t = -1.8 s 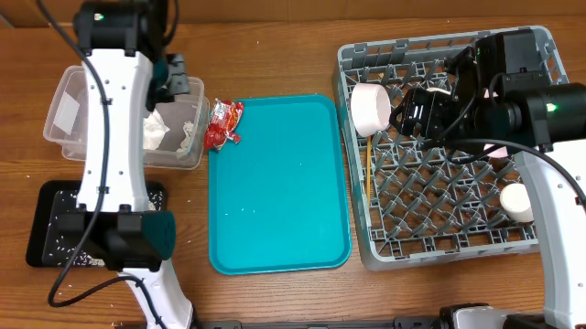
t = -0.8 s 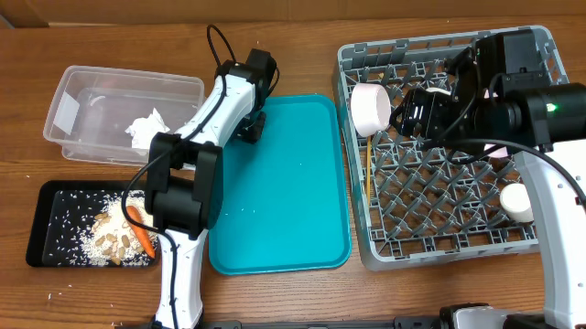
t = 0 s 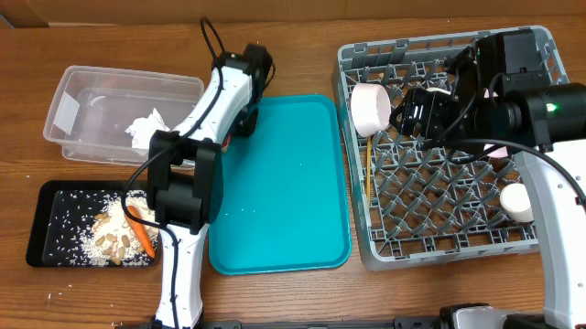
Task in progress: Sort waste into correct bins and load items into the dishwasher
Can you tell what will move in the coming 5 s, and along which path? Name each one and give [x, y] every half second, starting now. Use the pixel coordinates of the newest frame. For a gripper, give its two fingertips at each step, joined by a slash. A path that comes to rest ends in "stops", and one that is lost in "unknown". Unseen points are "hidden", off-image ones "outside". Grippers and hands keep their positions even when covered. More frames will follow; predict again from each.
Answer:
red snack wrapper: [223, 126] [223, 126] hidden [207, 127] [164, 155] [134, 196] stops
robot's left gripper: [213, 125]/[232, 131] [219, 115]/[241, 121] [231, 133]/[231, 133] [231, 116]/[231, 116] [140, 125]/[152, 122] [137, 132]/[189, 121] [126, 116]/[187, 107] [118, 147]/[171, 130] [107, 208]/[130, 180] [99, 202]/[118, 180] [114, 201]/[114, 200]

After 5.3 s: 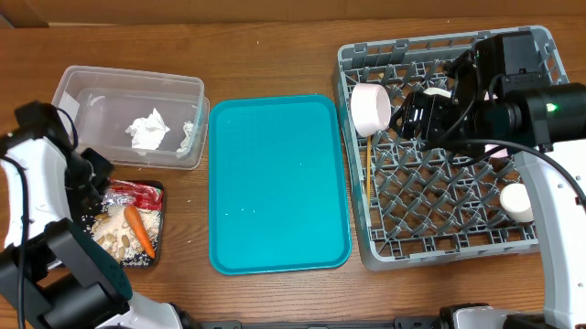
red snack wrapper: [132, 195] [132, 195] [132, 196] [132, 196] [131, 195] [131, 194] [133, 195] [131, 196] [132, 197] [133, 199] [128, 216]
black tray with food scraps: [96, 223] [96, 223] [96, 223] [96, 223] [96, 223] [96, 223] [96, 223] [96, 223] [95, 224] [94, 225] [81, 221]
robot's left gripper: [104, 193]/[104, 193] [79, 195]/[104, 169] [96, 203]/[116, 180] [103, 196]/[113, 186] [110, 196]/[110, 196] [86, 200]/[108, 175] [102, 194]/[108, 186] [109, 195]/[109, 195] [88, 196]/[110, 169] [96, 198]/[113, 174] [113, 194]/[113, 194]

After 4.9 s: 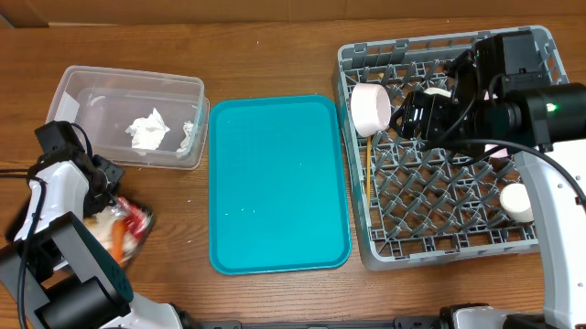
red snack wrapper: [130, 217] [121, 216] [121, 216] [122, 212] [106, 135] [132, 96] [149, 96] [164, 101] [170, 103] stops
robot's left gripper: [111, 191]/[111, 191] [108, 188]/[108, 188] [108, 187]/[108, 186] [108, 185]/[108, 185] [85, 107]/[85, 107] [103, 94]/[125, 61] [104, 154]/[142, 122] [151, 200]/[151, 200] [156, 222]/[157, 222] [122, 211]/[122, 210] [146, 235]/[146, 235]

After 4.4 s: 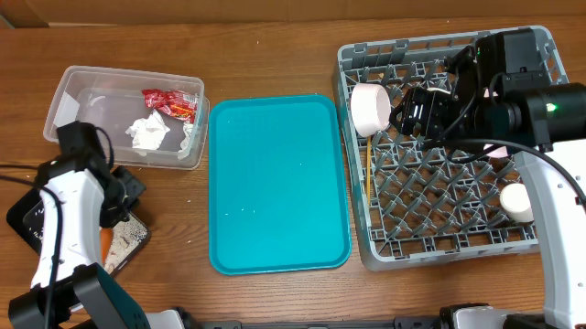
black tray with food scraps: [79, 222] [89, 218] [99, 214] [106, 211] stops
robot's left gripper: [129, 208]/[129, 208] [139, 239]/[139, 239] [167, 204]/[167, 204] [159, 155]/[159, 155] [147, 134]/[149, 133] [130, 101]/[185, 99] [136, 101]/[189, 97] [143, 102]/[193, 98] [150, 105]/[197, 100] stops
robot's right gripper: [392, 119]/[437, 132] [391, 116]/[437, 128] [392, 120]/[437, 134] [392, 120]/[437, 133] [392, 119]/[437, 132] [409, 101]/[458, 108] [400, 121]/[446, 126] [427, 106]/[492, 70] [411, 184]/[466, 150] [389, 204]/[433, 180] [384, 207]/[427, 182]

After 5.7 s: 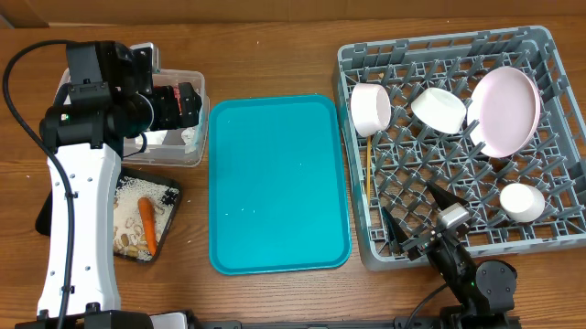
robot's left gripper: [153, 107]/[199, 101] [196, 105]/[246, 113] [194, 137]/[245, 149] [176, 178]/[228, 187] [182, 187]/[231, 196] [184, 191]/[232, 200] stops

